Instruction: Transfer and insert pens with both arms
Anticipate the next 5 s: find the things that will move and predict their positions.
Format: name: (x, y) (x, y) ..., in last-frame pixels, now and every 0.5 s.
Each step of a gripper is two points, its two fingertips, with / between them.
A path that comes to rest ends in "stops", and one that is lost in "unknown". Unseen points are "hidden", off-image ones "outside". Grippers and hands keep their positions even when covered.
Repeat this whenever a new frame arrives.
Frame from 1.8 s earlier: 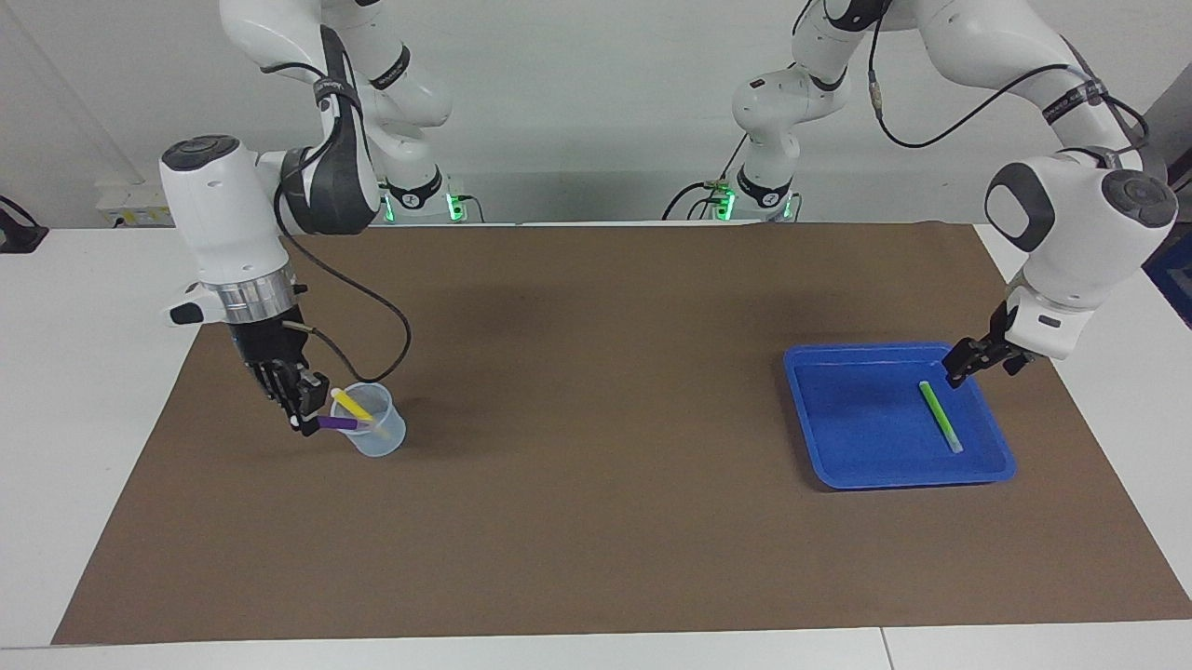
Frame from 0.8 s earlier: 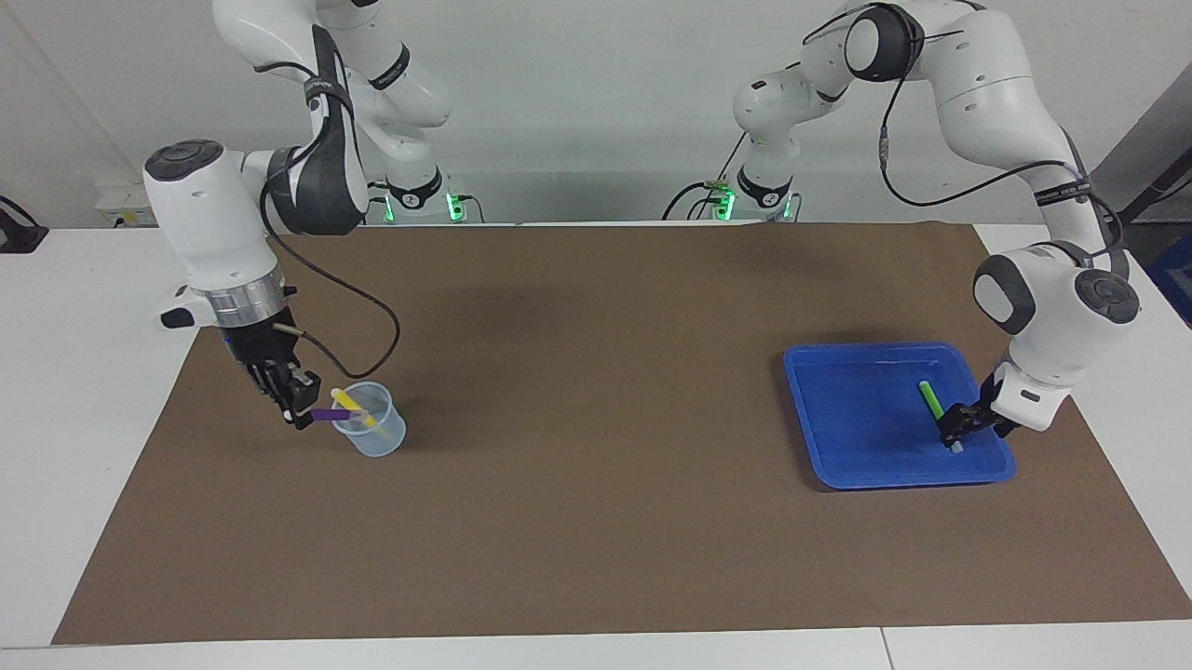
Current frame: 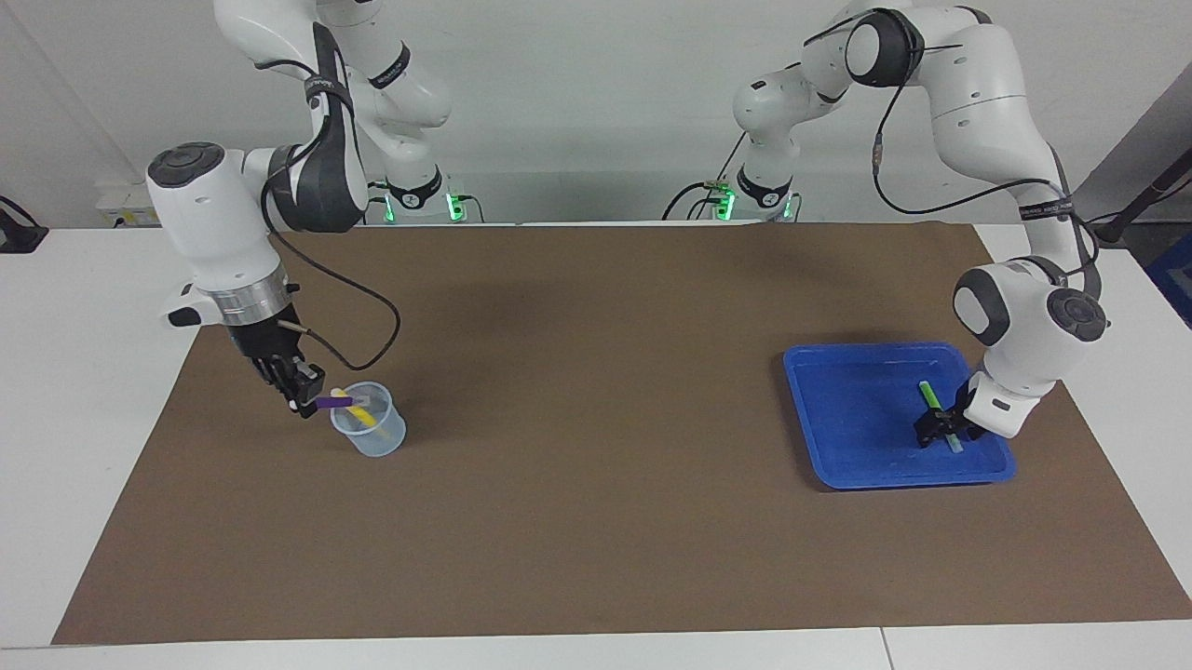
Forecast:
purple pen: (331, 402) (336, 408) (343, 415) (362, 425) stops
green pen: (941, 417) (936, 417) (932, 416) (937, 408) (939, 395) (939, 351) (893, 315) (810, 284) (739, 273) (677, 272) (625, 260)
robot's left gripper: (927, 446)/(969, 439) (937, 446)/(956, 443) (941, 445)/(950, 444) (949, 438)/(958, 436) (950, 429)/(959, 427) (965, 387)/(973, 383) (921, 339)/(926, 333) (840, 304)/(843, 296) (772, 286)/(771, 277) (716, 283)/(713, 275) (659, 268)/(655, 261)
robot's right gripper: (303, 409)/(311, 413) (311, 413)/(319, 418) (309, 413)/(325, 423) (298, 394)/(340, 419) (319, 350)/(360, 376) (371, 330)/(412, 356) (399, 299)/(445, 322) (432, 277)/(471, 305) (478, 255)/(506, 289) (519, 230)/(537, 267) (538, 238)/(544, 274)

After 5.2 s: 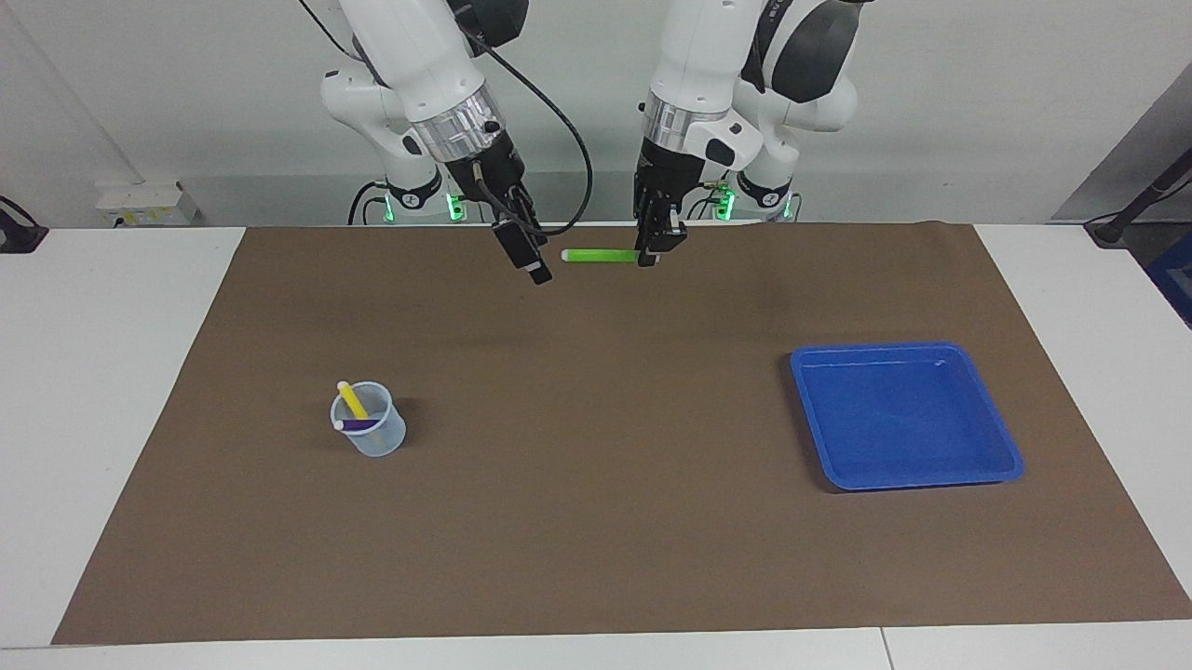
green pen: (609, 255) (602, 255) (598, 255) (596, 257) (596, 257) (593, 259) (555, 263) (446, 286) (387, 300) (332, 333) (305, 365)
robot's left gripper: (646, 265)/(642, 258) (637, 265)/(634, 258) (634, 266)/(630, 259) (633, 267)/(629, 260) (633, 268)/(628, 259) (642, 276)/(624, 236) (680, 293)/(669, 253) (765, 326)/(759, 282) (868, 335)/(869, 291) (910, 330)/(930, 294) (923, 301)/(970, 283)
robot's right gripper: (541, 245)/(545, 279) (555, 245)/(561, 275) (569, 246)/(574, 267) (570, 255)/(572, 262) (569, 255)/(571, 262) (567, 256)/(569, 264) (531, 262)/(534, 270) (400, 292)/(404, 299) (319, 315)/(325, 322) (278, 347)/(285, 354) (272, 374)/(279, 380)

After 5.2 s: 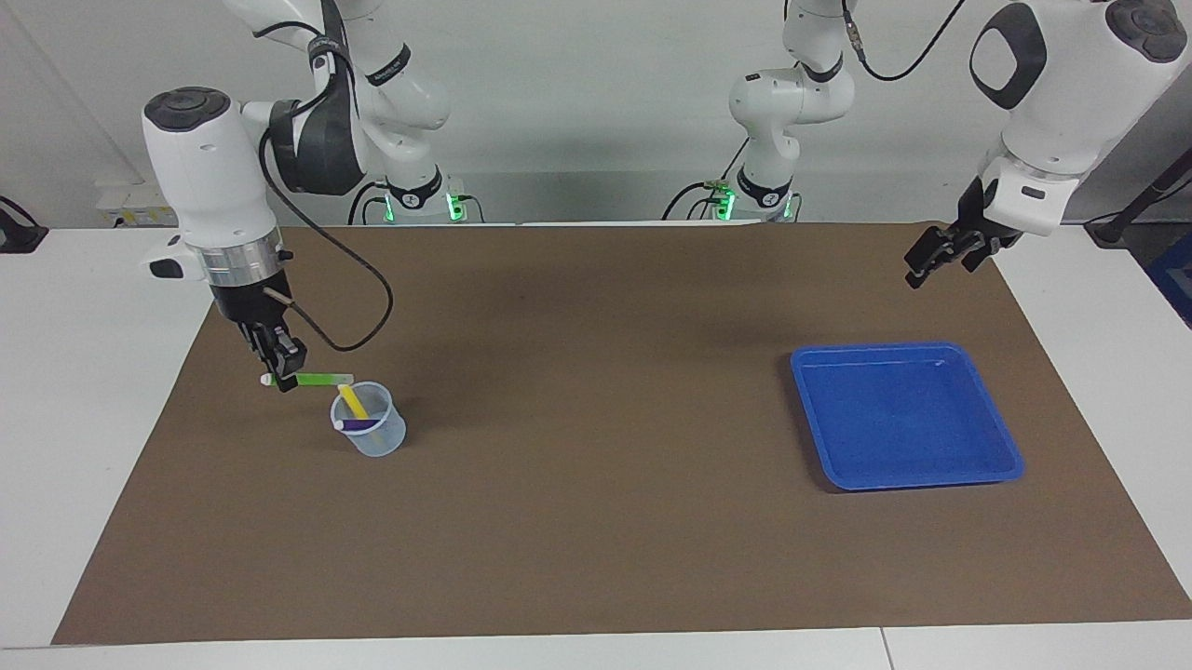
green pen: (307, 380) (309, 405) (329, 417) (364, 426) (374, 432) stops
robot's left gripper: (915, 280)/(967, 265) (906, 261)/(964, 252) (891, 259)/(949, 251) (891, 265)/(950, 259) stops
robot's right gripper: (282, 382)/(290, 388) (286, 415)/(293, 421) (303, 419)/(310, 425) (296, 411)/(320, 432) (287, 394)/(325, 426) (277, 339)/(330, 360) (210, 264)/(277, 275) (183, 250)/(254, 255) (203, 255)/(275, 257) (220, 253)/(292, 253) (226, 249)/(294, 248)

